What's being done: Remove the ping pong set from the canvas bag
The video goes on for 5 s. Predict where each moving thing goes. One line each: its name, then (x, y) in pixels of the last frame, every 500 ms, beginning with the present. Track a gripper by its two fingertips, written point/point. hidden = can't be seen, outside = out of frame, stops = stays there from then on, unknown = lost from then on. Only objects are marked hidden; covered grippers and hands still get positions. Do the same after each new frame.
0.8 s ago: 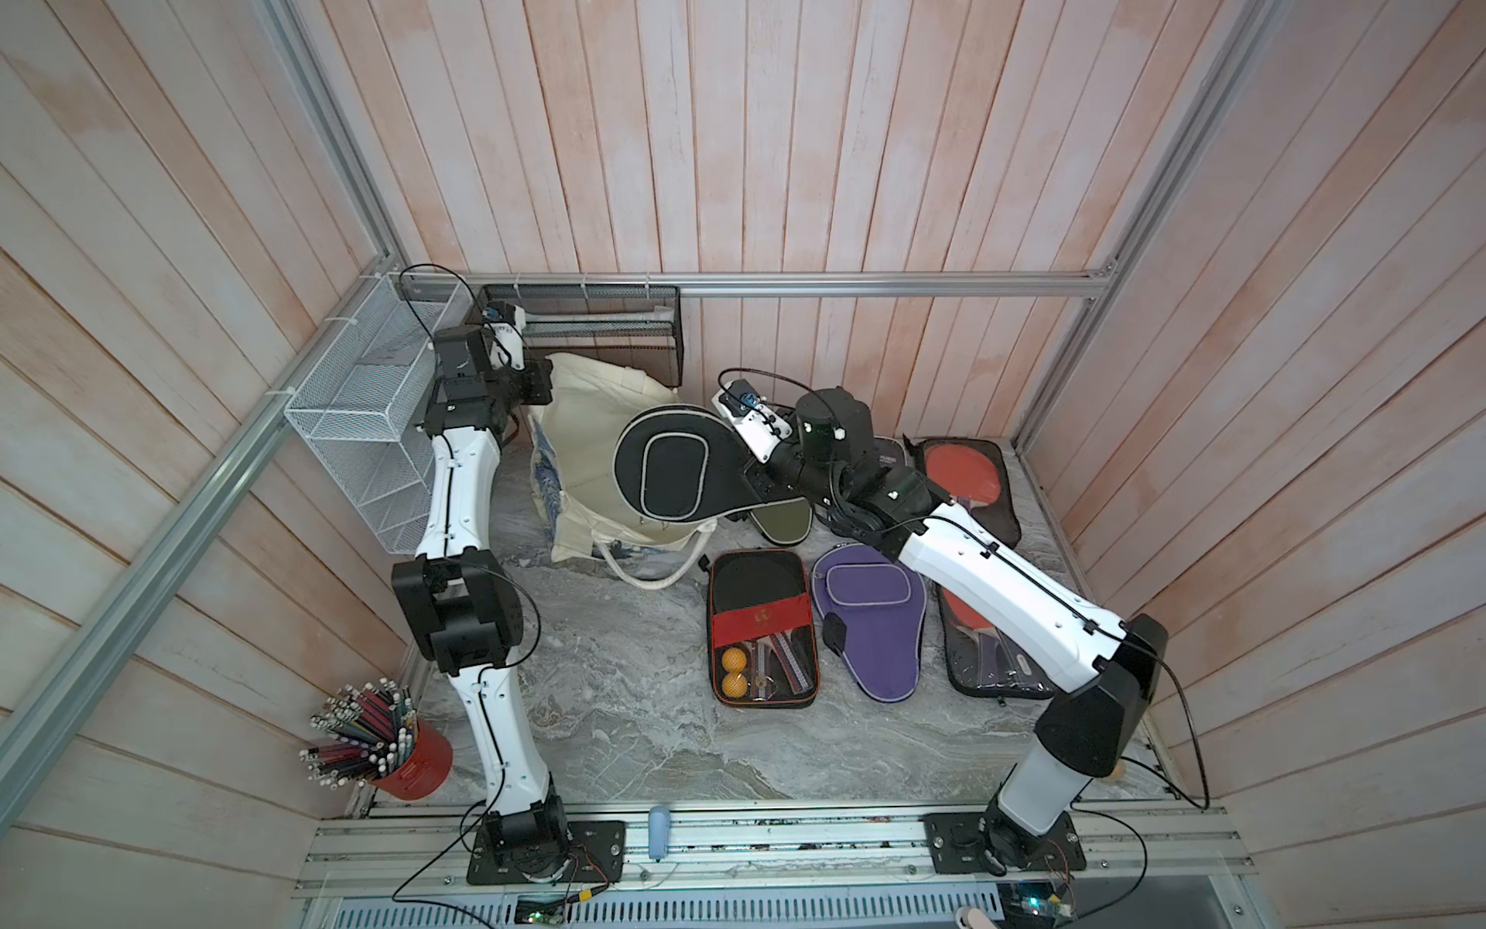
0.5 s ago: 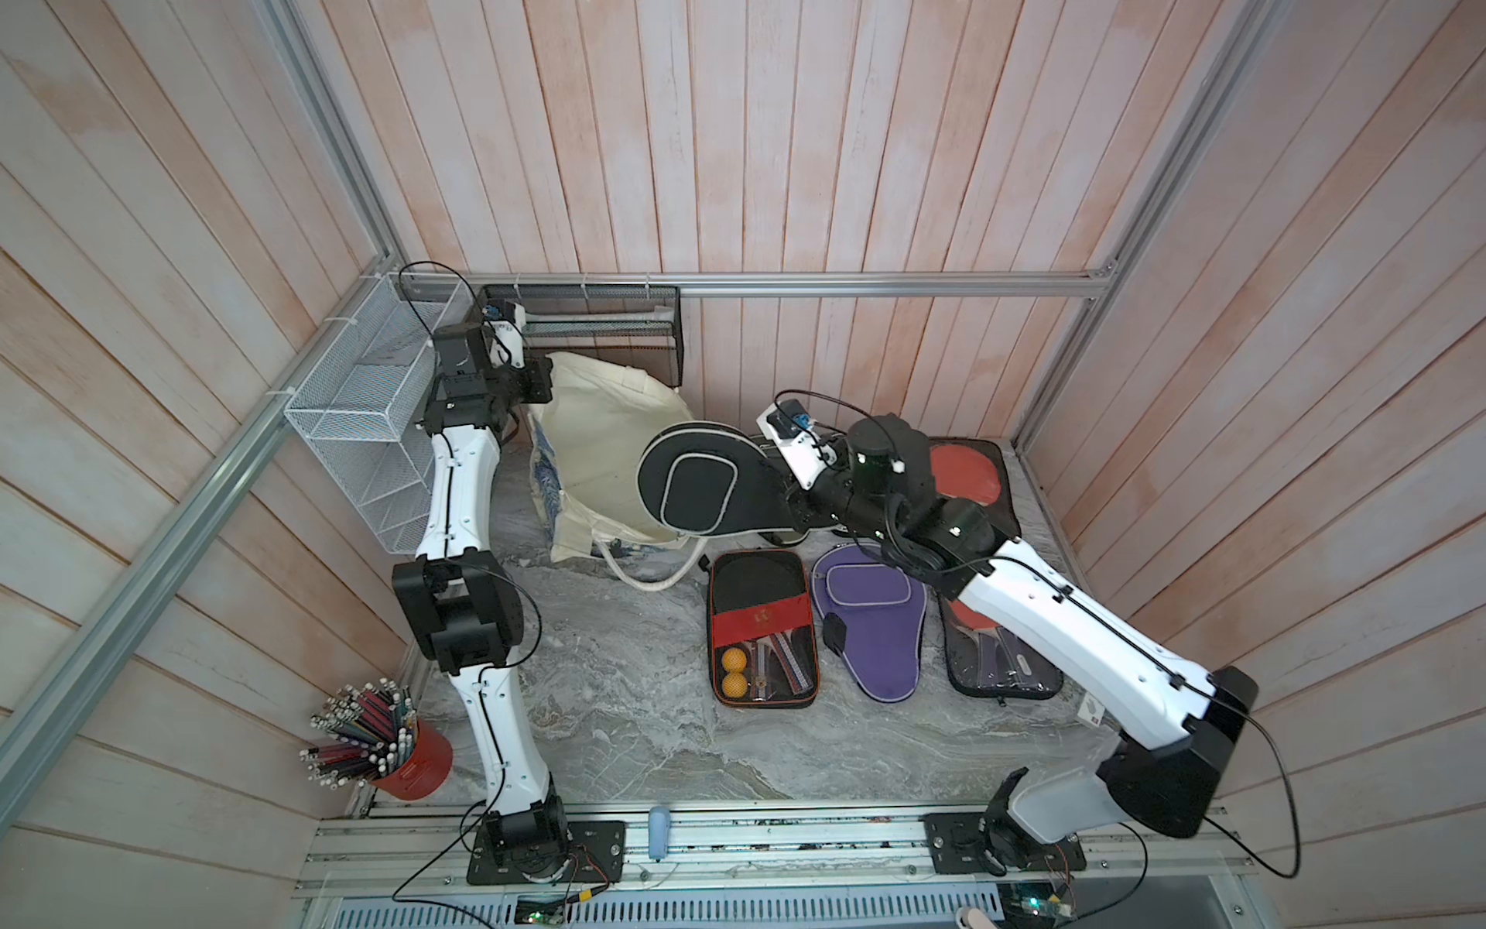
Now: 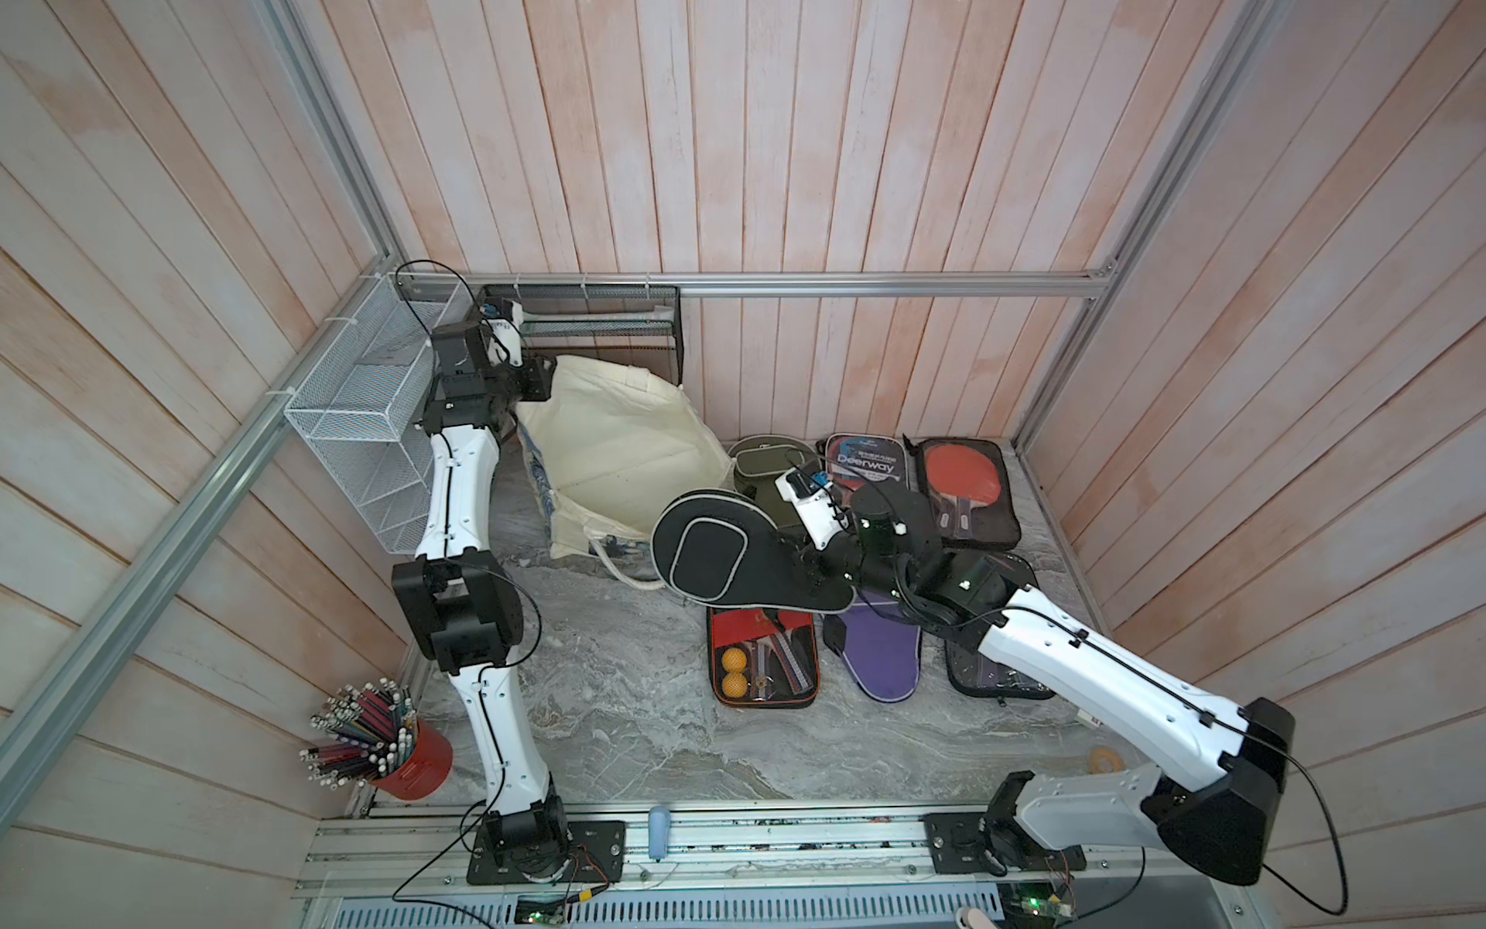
black paddle case: (738, 553) (710, 578) (704, 584) (673, 625) (641, 653) (608, 660) stops
robot's left gripper: (538, 360)/(554, 360) (521, 337)/(566, 339) (521, 309)/(587, 322) (487, 455)/(566, 462) (503, 486)/(578, 493) (506, 489)/(580, 497) (509, 489)/(582, 497) (495, 472)/(569, 472) (510, 507)/(572, 494) (530, 469)/(561, 460) (541, 439)/(543, 439)
robot's right gripper: (772, 533)/(774, 532) (744, 555)/(745, 554) (735, 559)/(736, 558) (707, 599)/(708, 599) (669, 622)/(670, 623) (650, 632)/(651, 633) (642, 632)/(652, 644) (656, 588)/(704, 605) (679, 418)/(740, 404) (700, 444)/(723, 433) (701, 430)/(703, 429)

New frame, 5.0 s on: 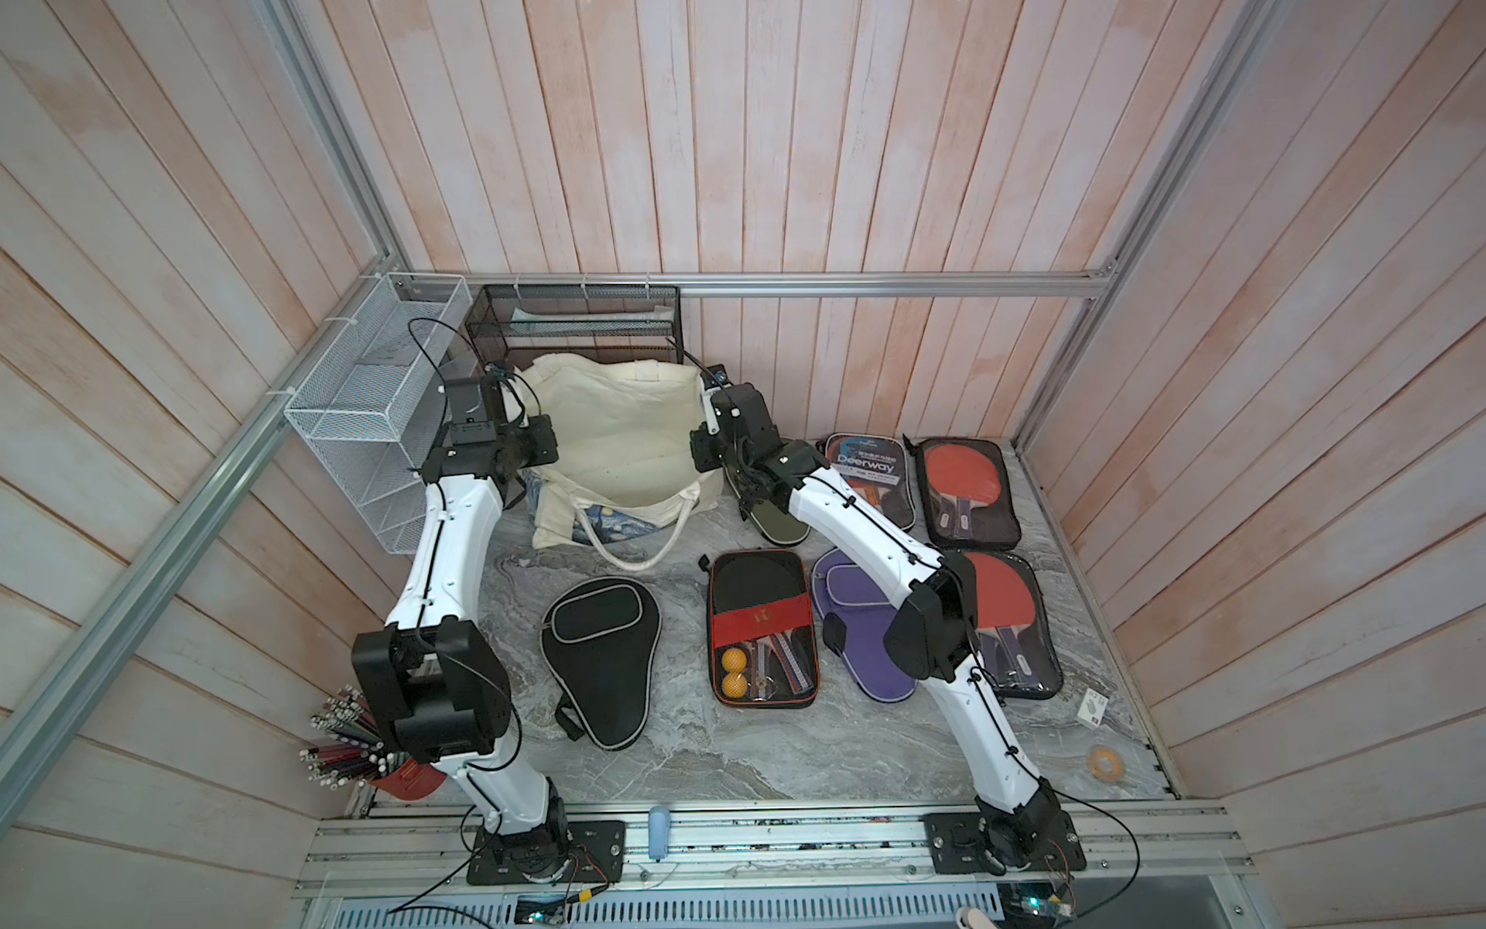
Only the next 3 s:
robot's left gripper: (540, 434)/(542, 434) (543, 417)/(545, 417) (517, 423)/(542, 420) (455, 375)/(528, 372) (482, 534)/(548, 517) (497, 621)/(552, 593) (524, 567)/(581, 552)
robot's right gripper: (700, 430)/(702, 429) (702, 429)/(704, 429) (685, 424)/(709, 424) (699, 373)/(758, 361) (949, 519)/(1017, 523) (956, 565)/(1017, 577) (948, 559)/(1006, 569)

